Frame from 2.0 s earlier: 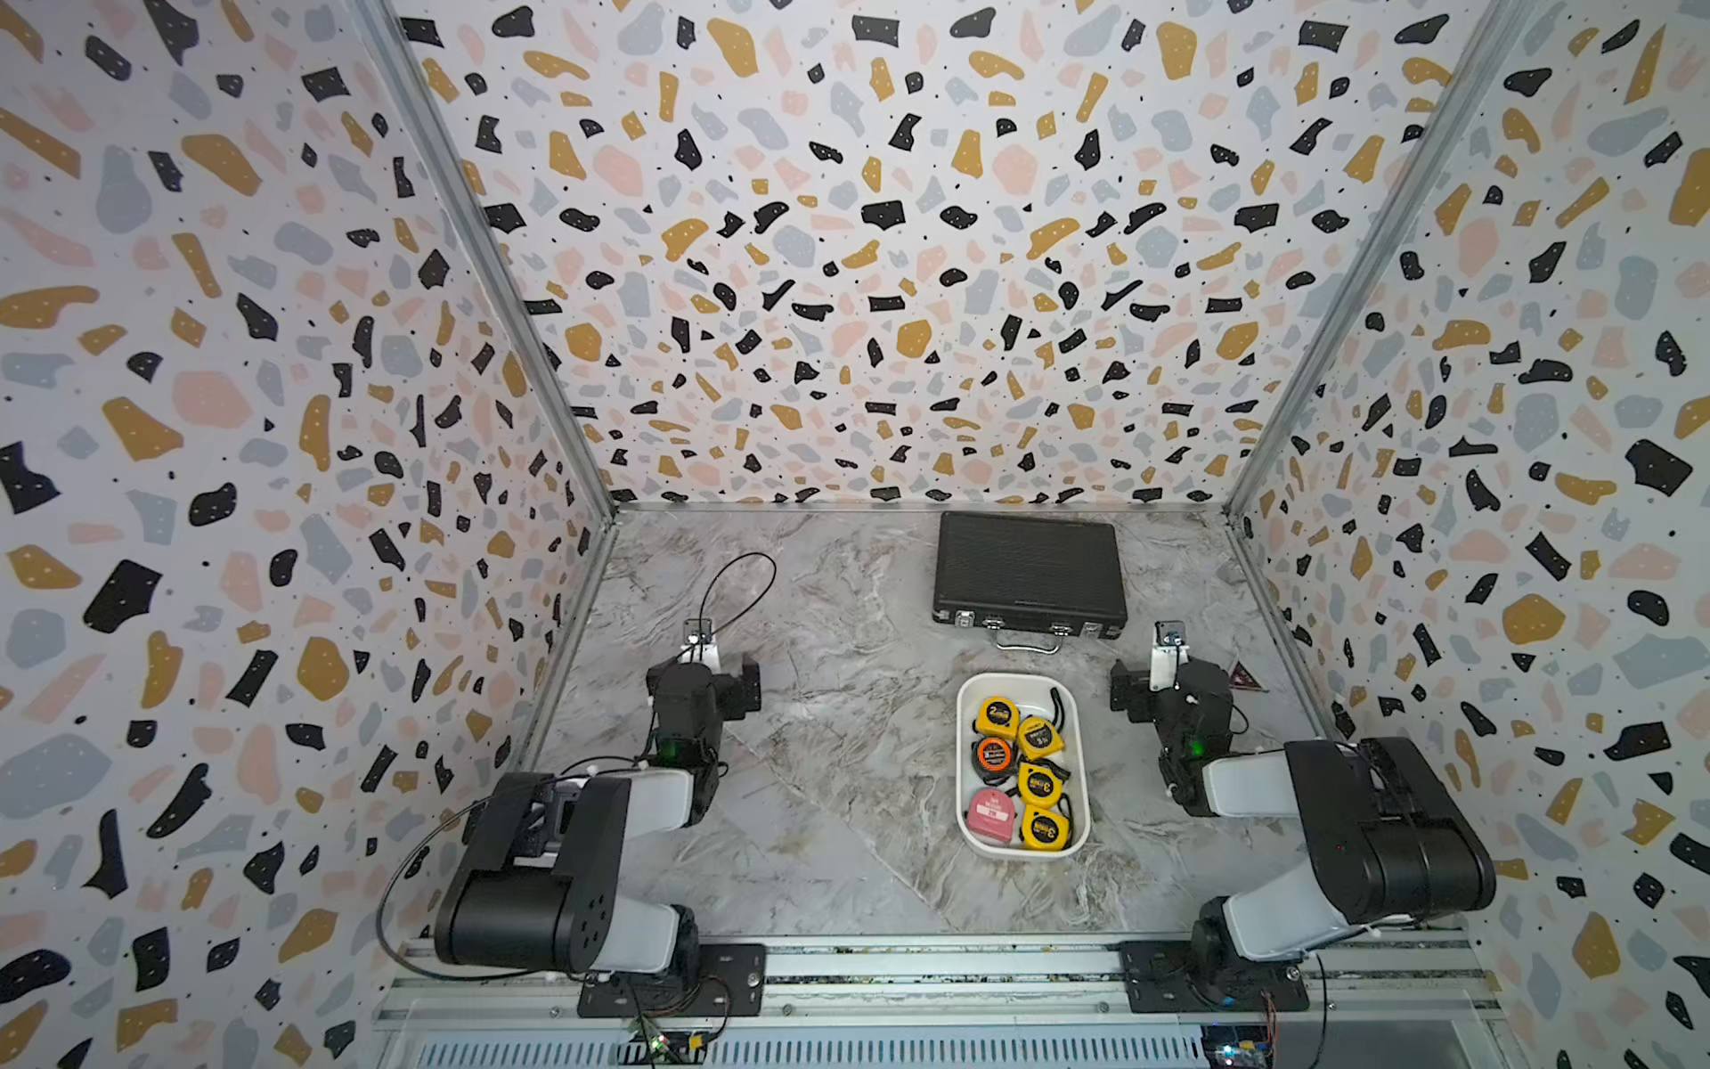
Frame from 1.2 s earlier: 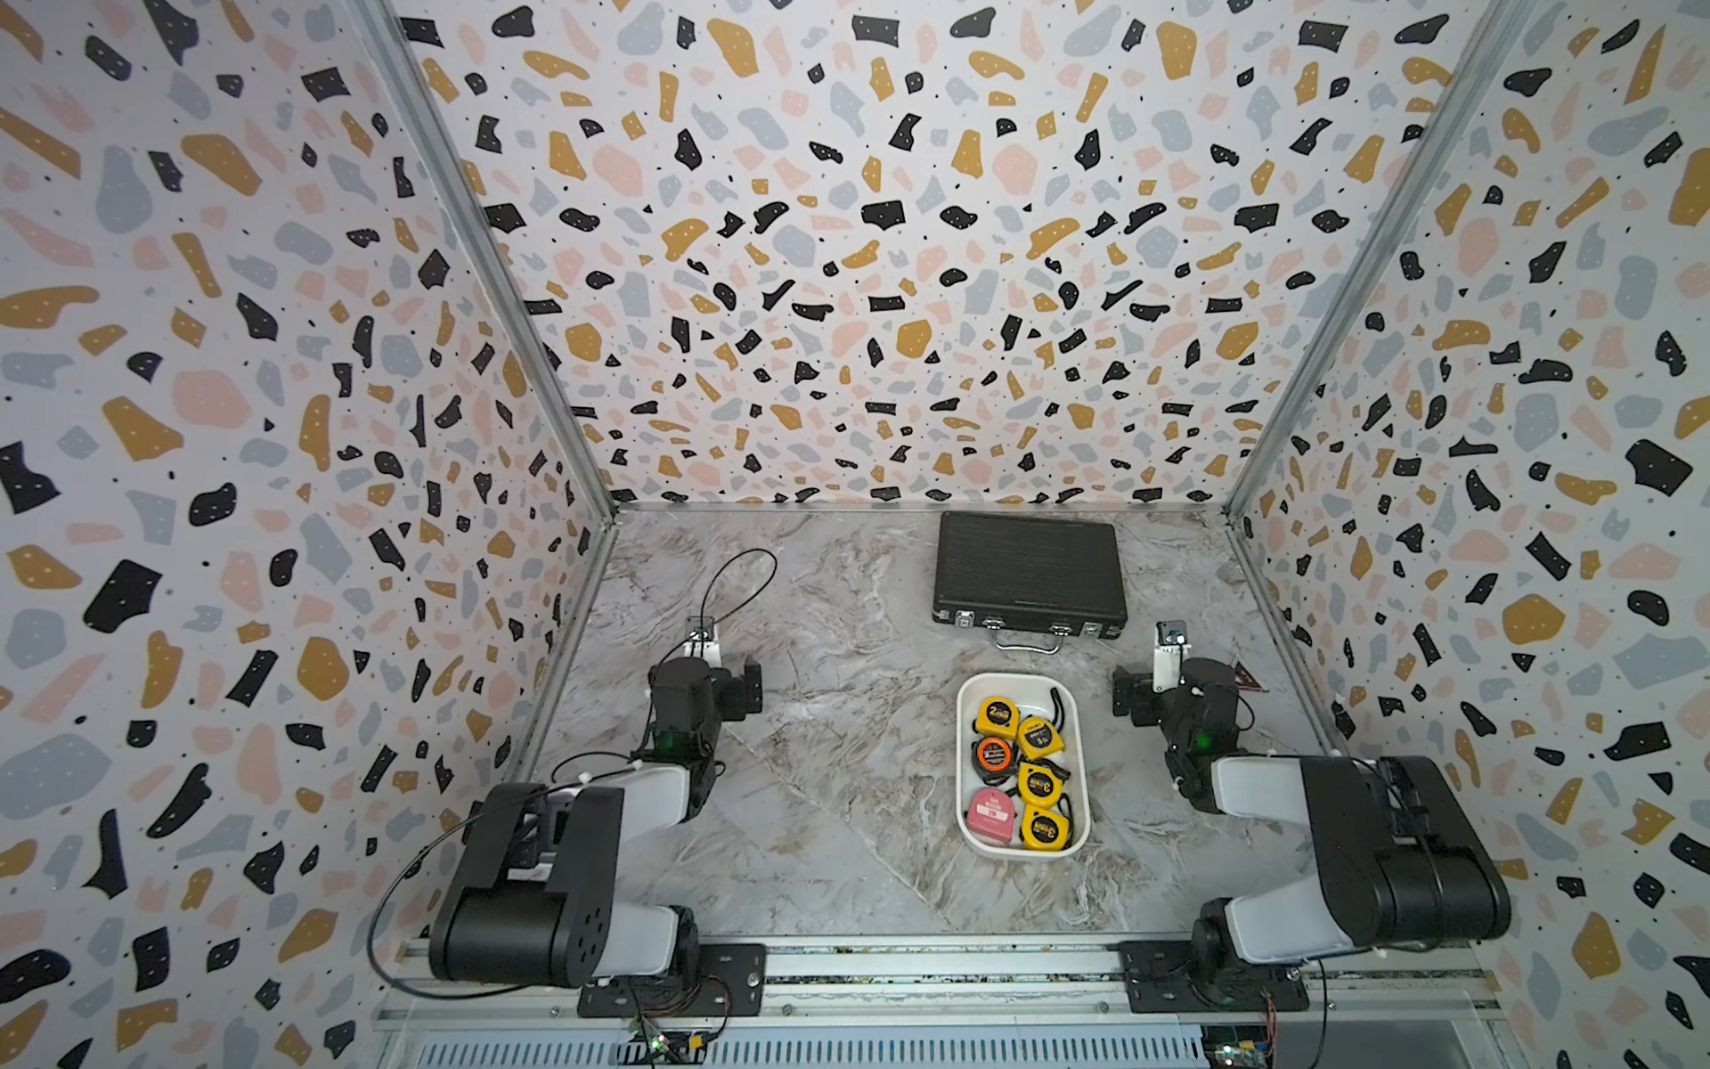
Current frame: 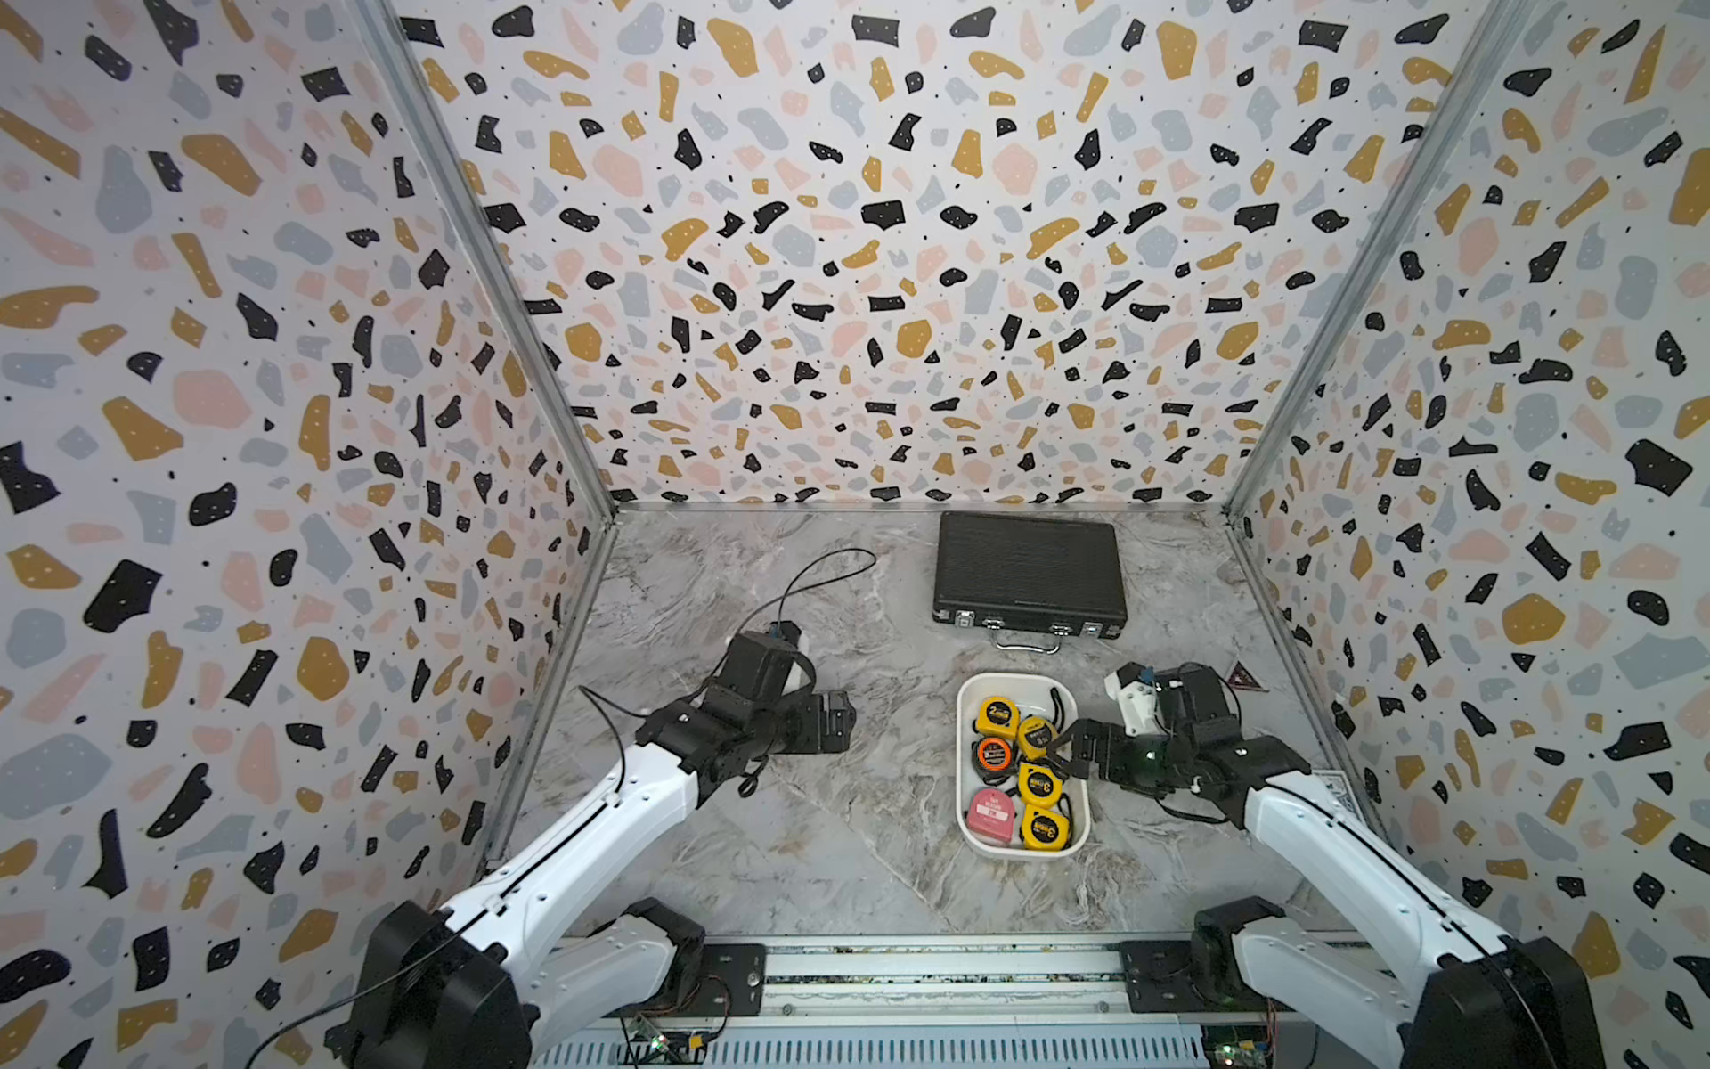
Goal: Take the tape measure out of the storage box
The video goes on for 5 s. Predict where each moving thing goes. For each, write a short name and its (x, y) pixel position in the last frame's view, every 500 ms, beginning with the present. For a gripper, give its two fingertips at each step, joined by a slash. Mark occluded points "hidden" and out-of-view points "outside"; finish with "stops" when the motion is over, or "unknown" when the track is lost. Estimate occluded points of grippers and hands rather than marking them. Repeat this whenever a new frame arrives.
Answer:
white storage box: (1021, 764) (1002, 762) (989, 760) (975, 759) (923, 753) (866, 746) stops
orange and black tape measure: (994, 759) (972, 754) (962, 752) (951, 751) (903, 745) (850, 738) hidden hidden hidden hidden hidden
yellow tape measure: (1042, 783) (1021, 780) (1009, 779) (996, 778) (947, 773) (892, 767) stops
yellow tape measure: (1039, 738) (1018, 735) (1007, 735) (996, 735) (951, 729) (900, 722) stops
yellow tape measure: (997, 716) (978, 714) (968, 714) (959, 714) (913, 706) (863, 698) hidden hidden hidden hidden hidden
yellow tape measure: (1045, 828) (1023, 826) (1010, 825) (997, 823) (943, 817) (884, 810) stops
pink tape measure: (991, 812) (970, 810) (958, 809) (946, 807) (894, 801) (836, 794) stops
robot's left gripper: (790, 718)/(855, 717) (839, 749)/(905, 753) (883, 751)/(946, 757) (861, 747)/(923, 758) (783, 731)/(845, 737) (765, 733)/(830, 737) (826, 744)/(879, 741) (828, 741)/(875, 735) (831, 745)/(872, 738) (834, 744)/(871, 737) (838, 722)/(876, 707)
robot's right gripper: (1047, 748)/(1096, 764) (1003, 742)/(1048, 760) (997, 727)/(1045, 743) (1003, 732)/(1053, 747) (996, 717)/(1046, 731) (991, 712)/(1042, 723) (991, 716)/(1043, 724) (990, 714)/(1042, 720) (991, 714)/(1043, 722) (990, 712)/(1040, 720) (984, 708)/(1031, 714)

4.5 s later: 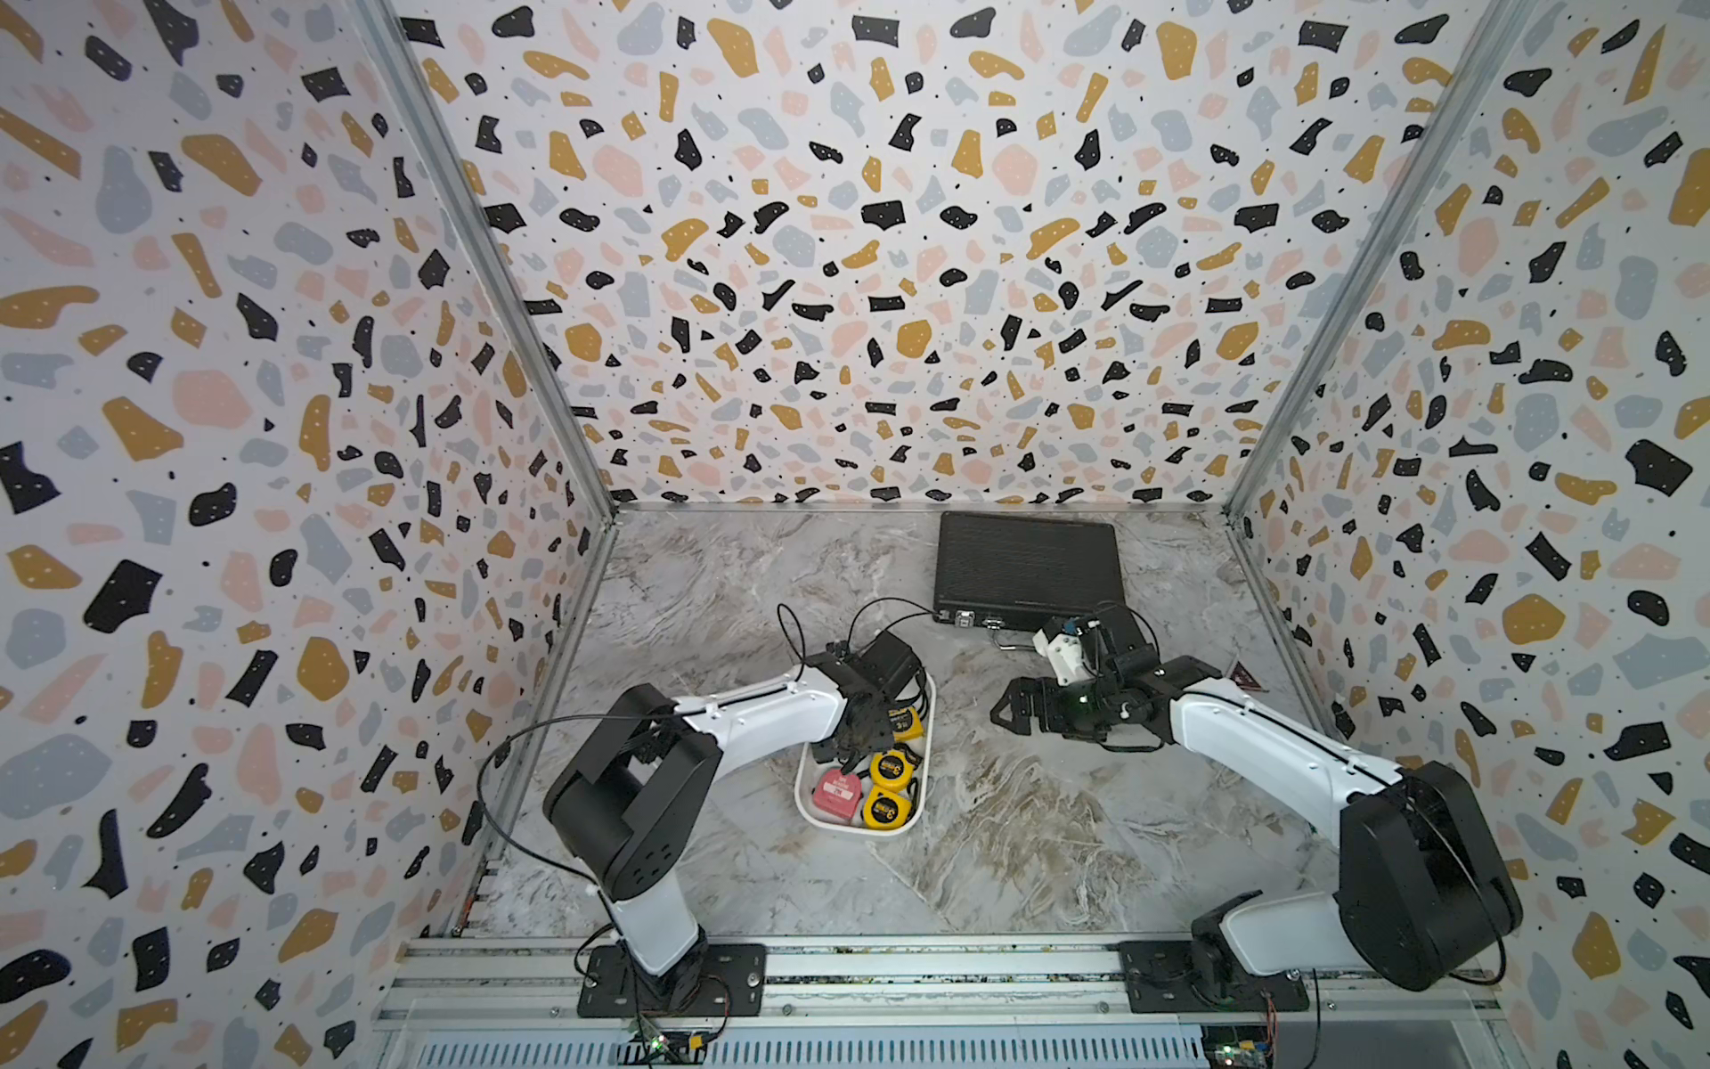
orange and black tape measure: hidden hidden hidden hidden hidden (1024, 679) (1039, 694) (1054, 709) (1067, 723) (1072, 730) (1077, 735)
robot's left gripper: (834, 744)/(871, 737) (838, 722)/(876, 707) (907, 669)/(942, 646) (971, 677)/(1003, 650) (1005, 682)/(1033, 650) (1014, 690)/(1039, 657) (953, 700)/(1016, 658) (864, 720)/(935, 696) (849, 723)/(920, 704) (840, 733)/(912, 716) (847, 739)/(918, 729)
robot's right gripper: (990, 712)/(1040, 720) (984, 708)/(1031, 714) (989, 707)/(1034, 705) (998, 693)/(1043, 690) (1004, 674)/(1041, 670) (1013, 672)/(1026, 671) (1025, 682)/(1040, 685) (1060, 704)/(1073, 717) (1062, 714)/(1074, 728) (1061, 721)/(1087, 748) (1065, 725)/(1108, 764)

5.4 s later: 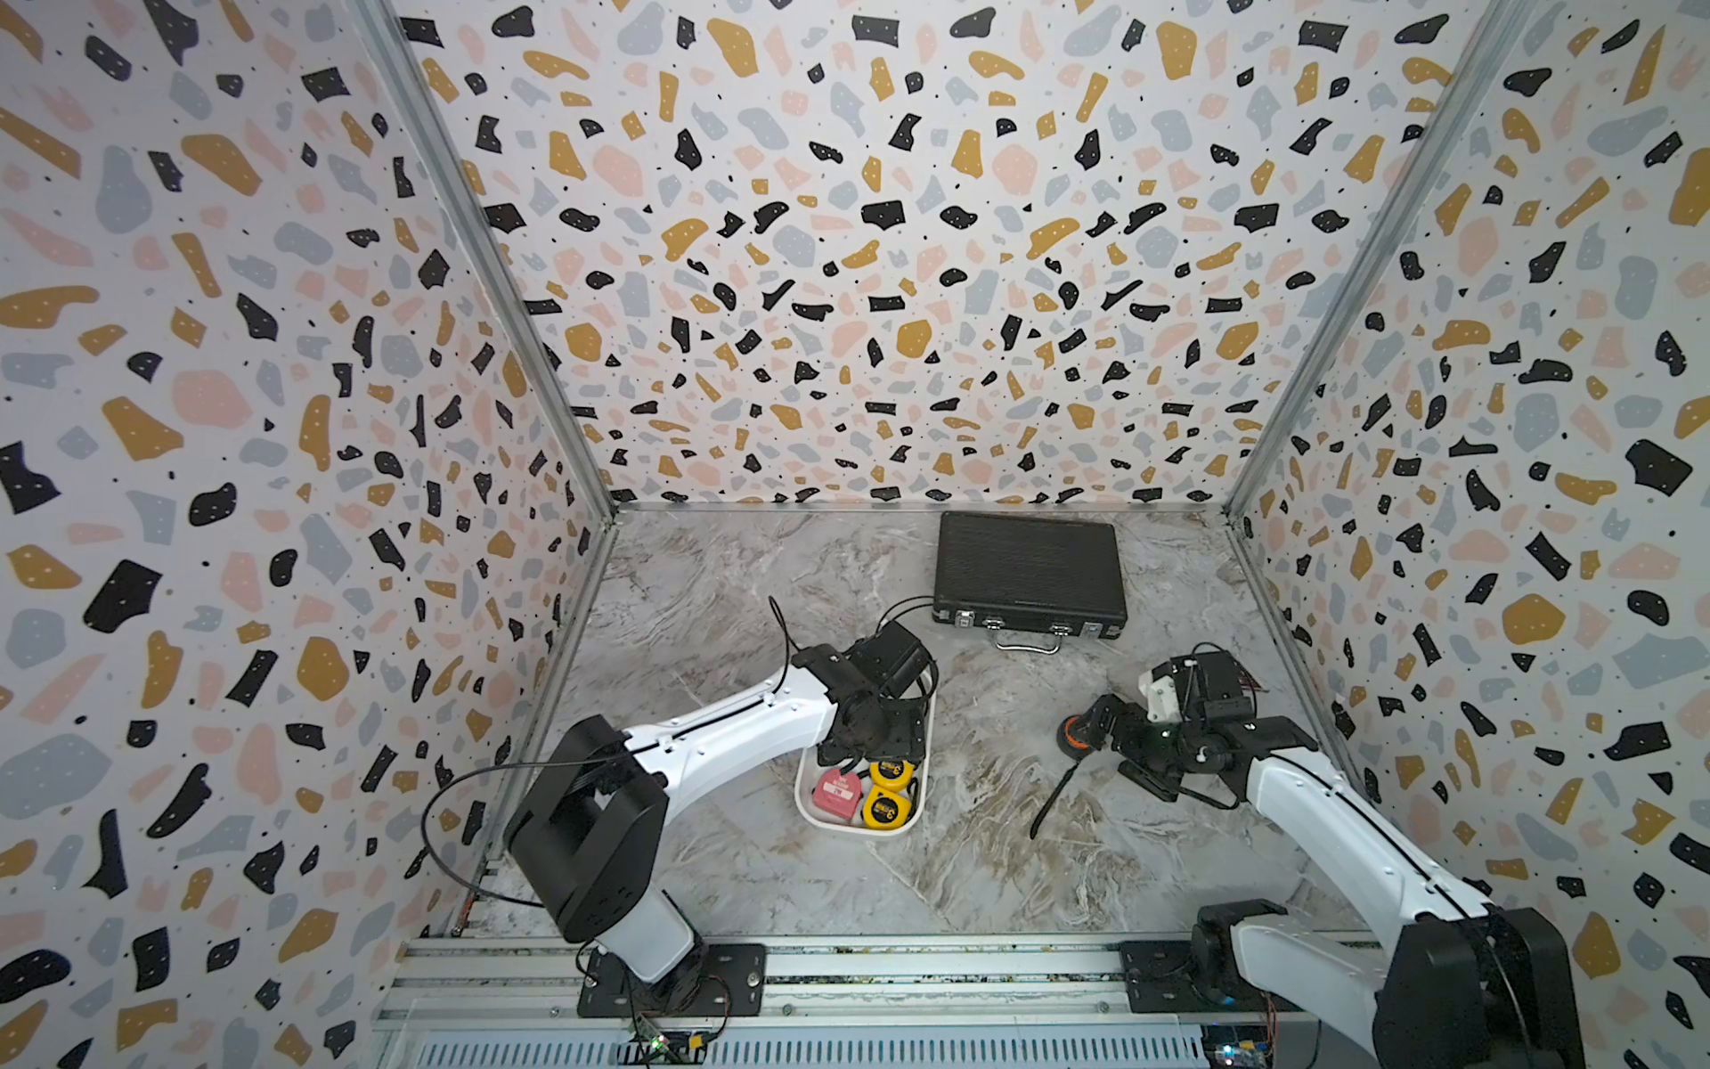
yellow tape measure: (892, 767) (892, 767) hidden hidden (900, 770) (900, 770) (896, 750) (908, 724) (946, 701) (982, 684) (995, 686)
robot's left gripper: (851, 751)/(913, 747) (860, 753)/(918, 767) (861, 760)/(918, 781) (867, 764)/(922, 785) (873, 765)/(923, 781) (884, 769)/(921, 778) (881, 746)/(921, 750) (886, 718)/(927, 705) (933, 702)/(968, 677) (964, 700)/(997, 672) (982, 704)/(1012, 673)
robot's right gripper: (1070, 726)/(1117, 764) (1070, 734)/(1118, 772) (1069, 730)/(1117, 768) (1068, 716)/(1115, 755) (1068, 715)/(1115, 754) (1068, 713)/(1114, 752) (1064, 703)/(1109, 739) (1017, 712)/(1062, 726) (980, 714)/(1024, 714) (977, 699)/(1013, 698) (985, 694)/(1002, 693)

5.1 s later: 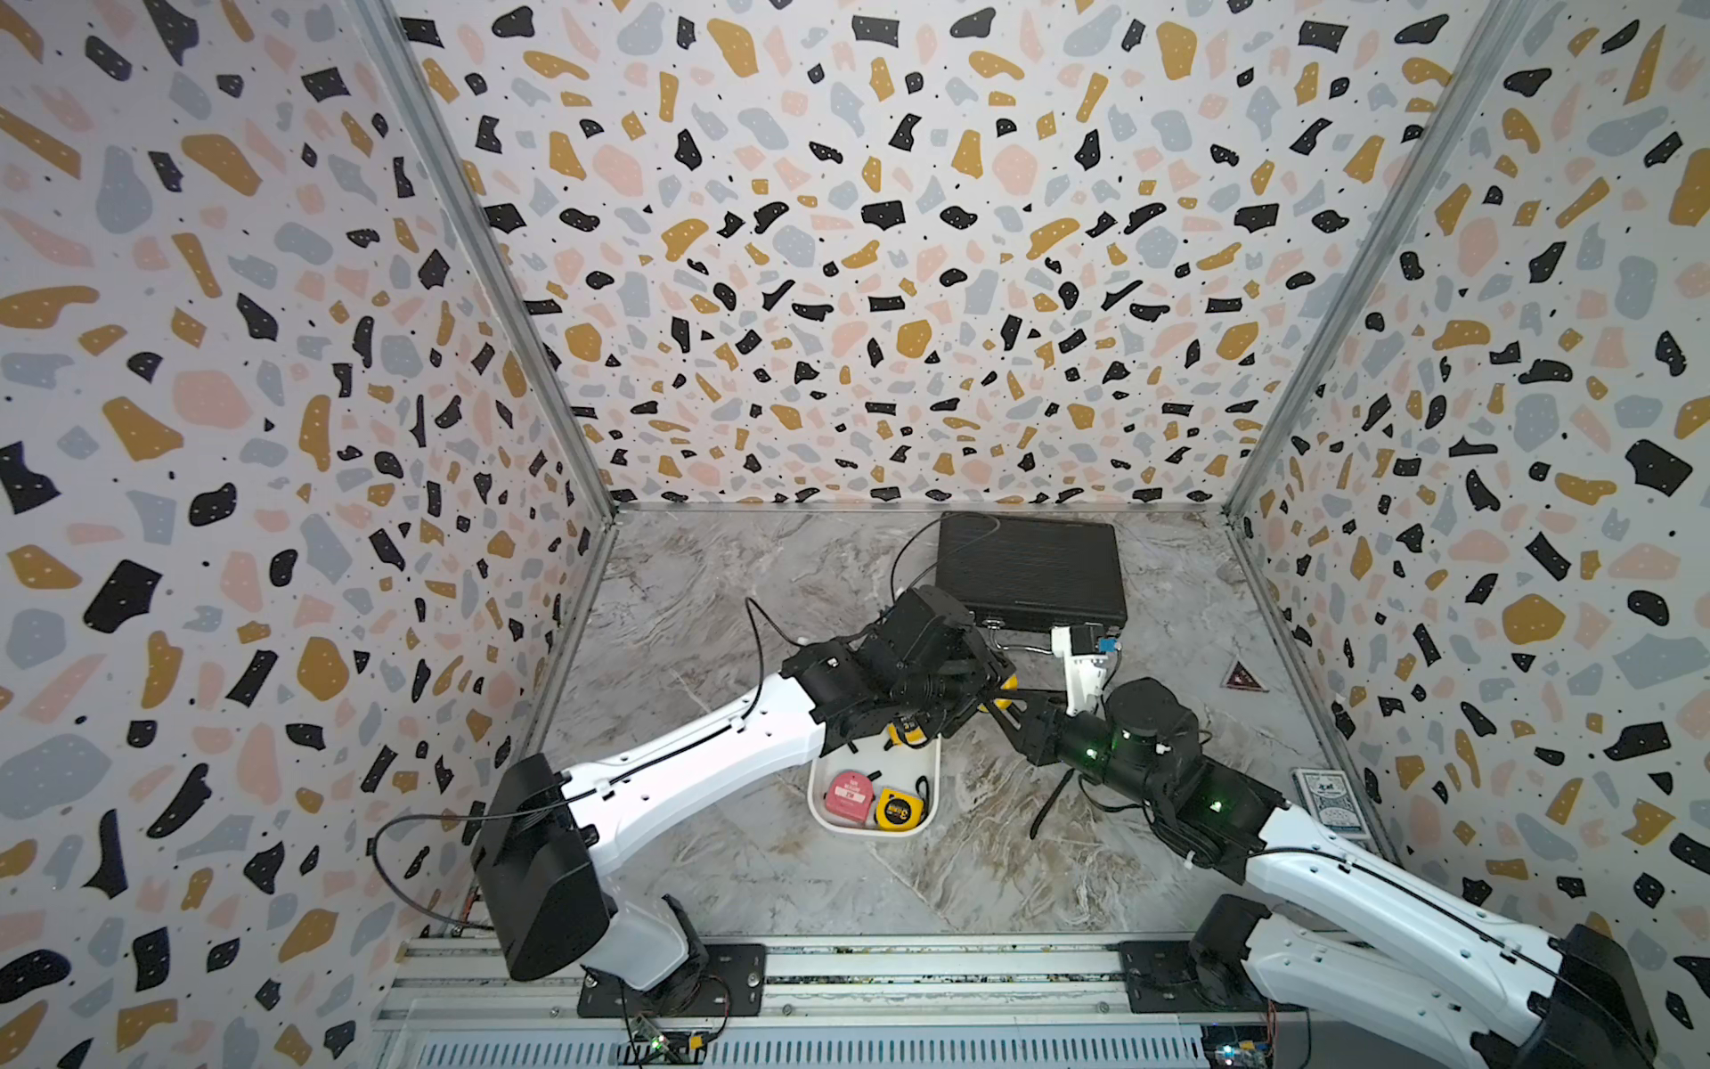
yellow tape measure: (997, 687) (999, 690) (994, 719) (989, 735) stops
robot's left gripper: (983, 703)/(1013, 672) (957, 713)/(1014, 667) (864, 712)/(931, 678) (842, 731)/(911, 702) (843, 736)/(912, 710) (844, 741)/(914, 723) (877, 739)/(939, 716) (876, 733)/(932, 710) stops
robot's right gripper: (988, 693)/(999, 693) (992, 695)/(1002, 696) (986, 720)/(996, 727) (982, 737)/(991, 745) (981, 739)/(1008, 760) (989, 737)/(1027, 761) (1001, 745)/(1047, 773) stops

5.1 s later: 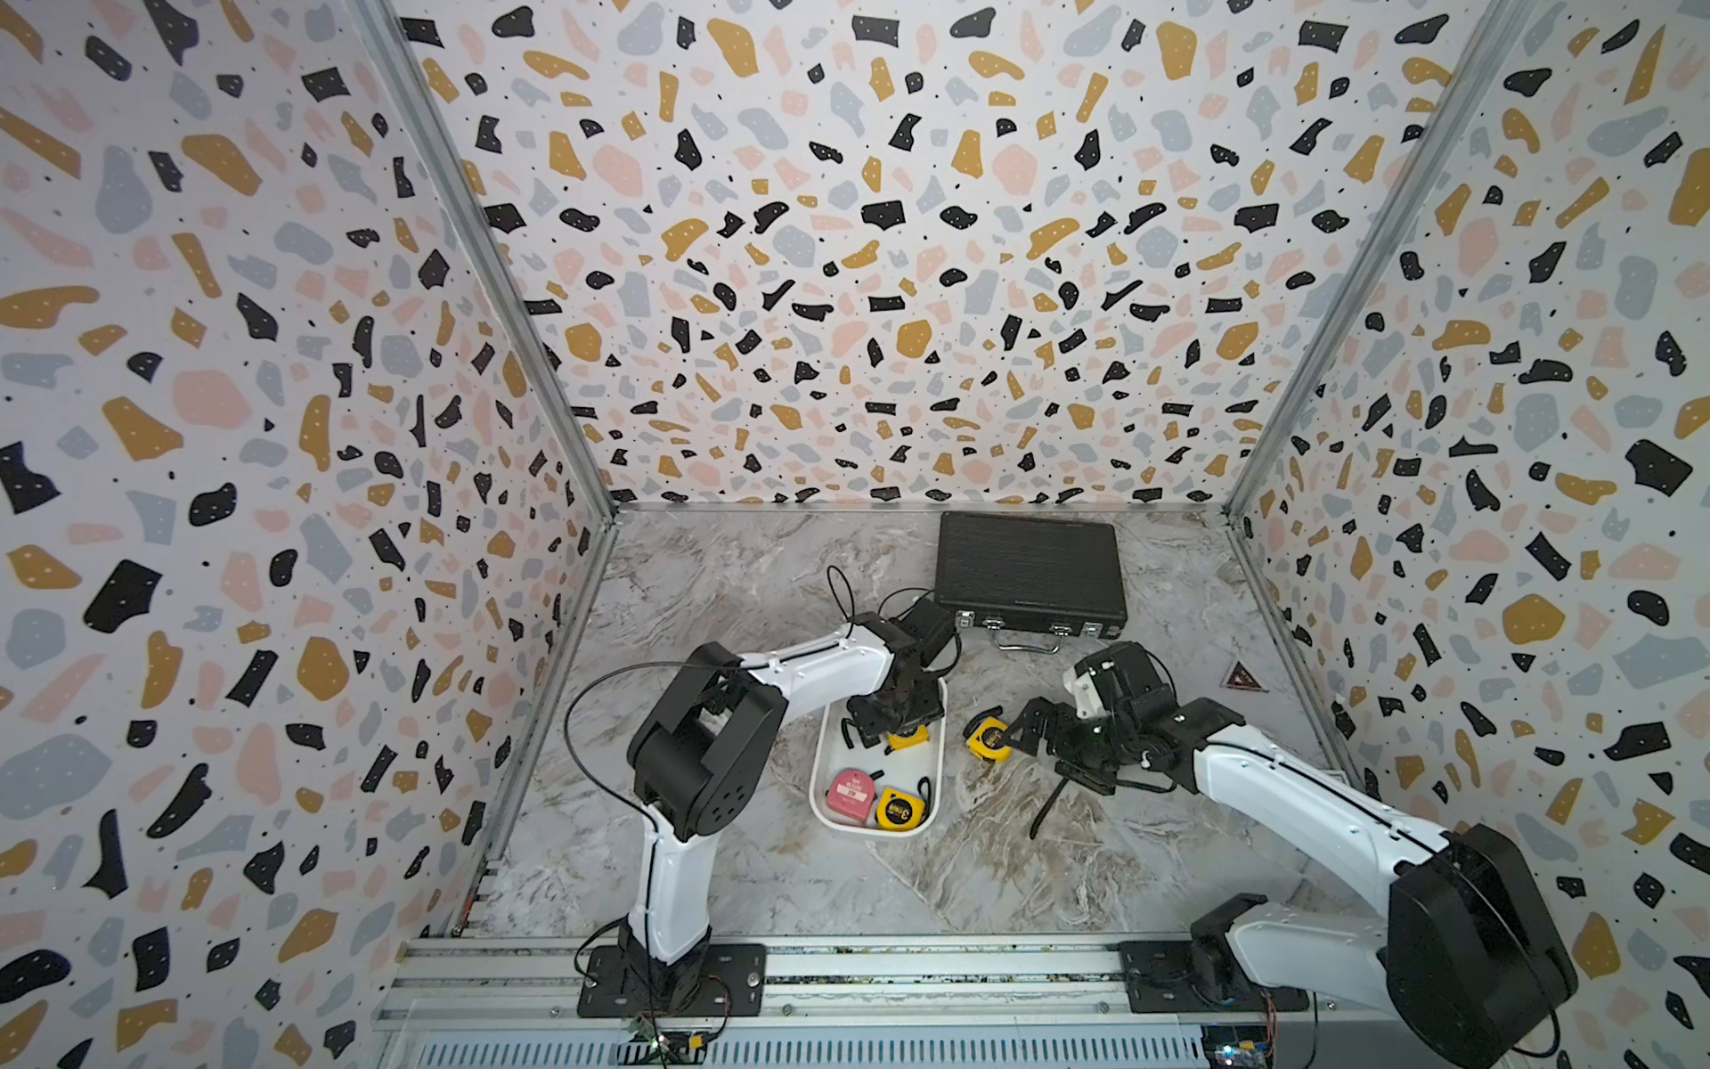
yellow tape measure: (906, 730) (903, 732) (903, 732) (905, 726) (910, 705) (936, 686) (968, 682) (989, 686) (999, 709) (1004, 772) (996, 802)
robot's left gripper: (880, 738)/(924, 720) (877, 743)/(920, 727) (878, 743)/(923, 732) (882, 741)/(918, 733) (887, 707)/(924, 690) (918, 695)/(949, 666) (961, 701)/(989, 669) (988, 700)/(1013, 665) (973, 713)/(1021, 655) (919, 712)/(973, 659) (898, 729)/(956, 680)
robot's right gripper: (1002, 734)/(1052, 764) (999, 728)/(1048, 758) (997, 724)/(1046, 755) (996, 723)/(1044, 754) (996, 711)/(1041, 739) (978, 706)/(1016, 718) (980, 686)/(1011, 692) (984, 683)/(998, 685) (996, 699)/(1004, 701) (998, 787)/(1006, 791) (981, 805)/(991, 810)

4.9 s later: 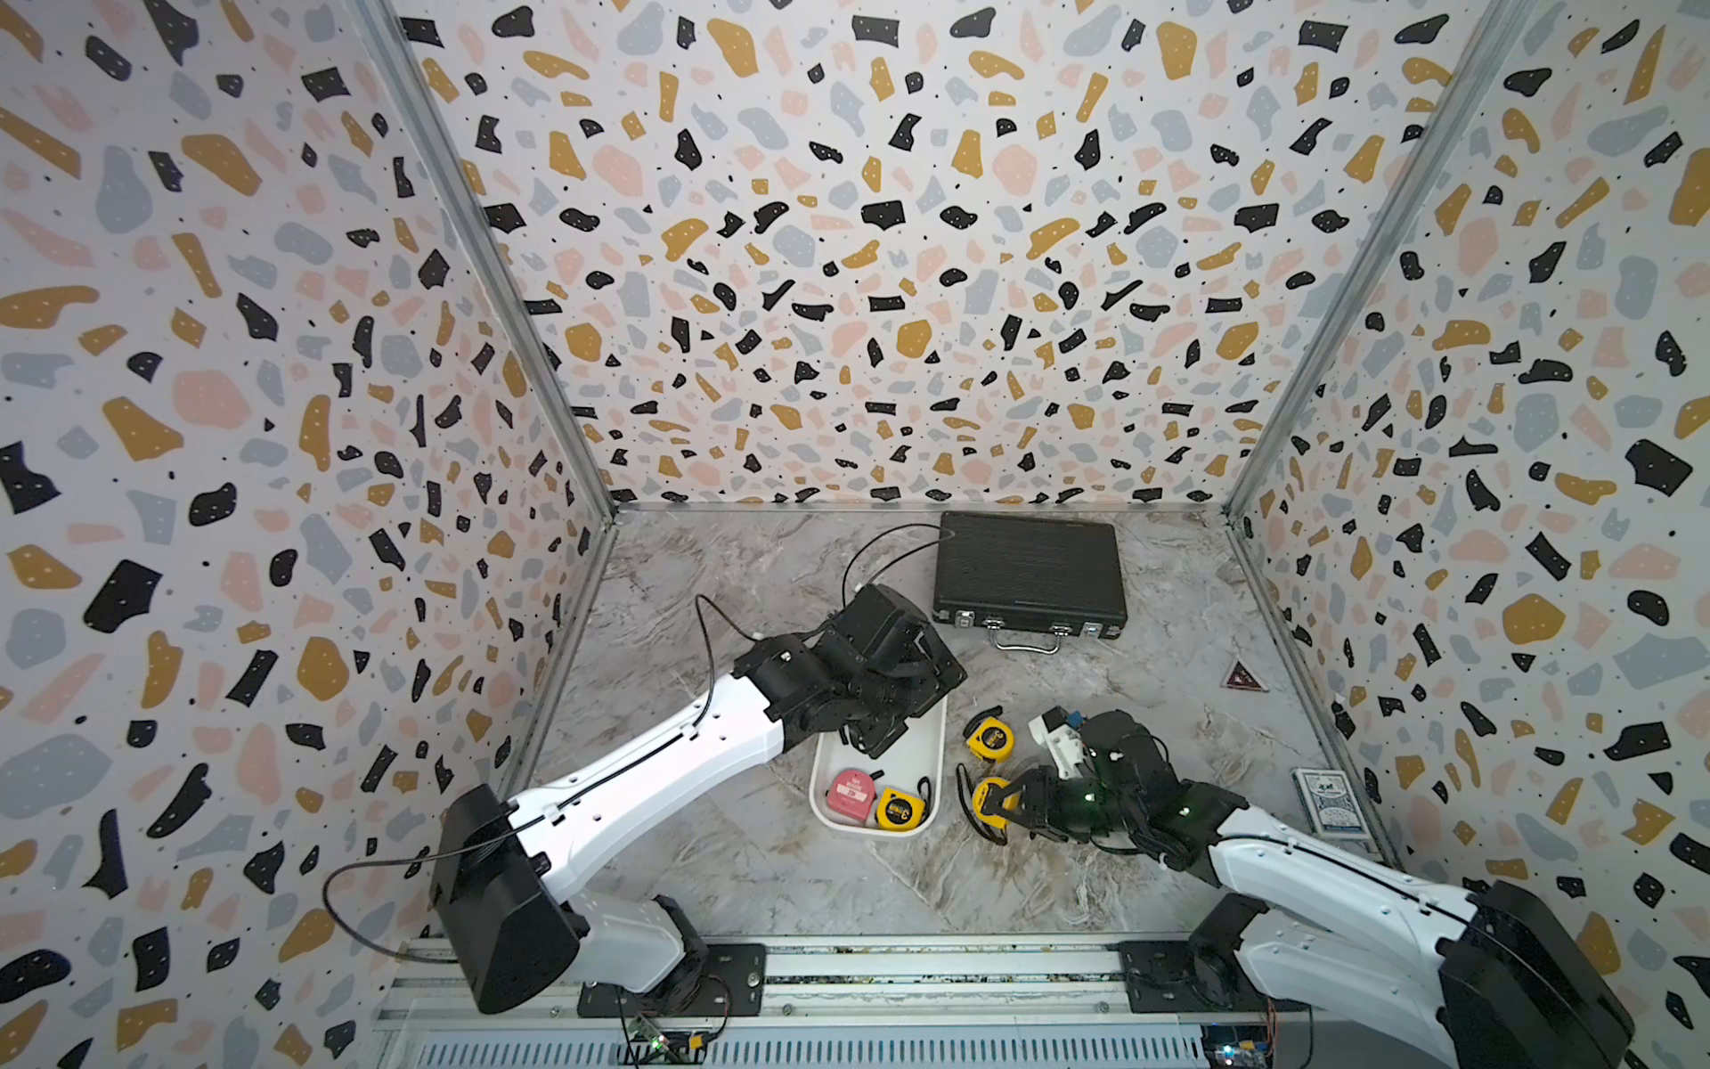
robot's left gripper: (906, 723)/(963, 673) (881, 748)/(941, 702) (869, 752)/(932, 709) (849, 733)/(917, 705) (854, 726)/(913, 695) (850, 725)/(896, 691) (849, 719)/(891, 685) (846, 715)/(884, 681) (844, 716)/(878, 686) (848, 714)/(874, 691) (859, 718)/(886, 695)
robot's right gripper: (986, 803)/(995, 808) (976, 811)/(985, 816) (976, 818)/(1006, 832) (985, 812)/(1027, 827) (989, 784)/(1034, 799) (998, 772)/(1042, 791) (996, 763)/(1039, 783) (990, 755)/(1032, 775) stops

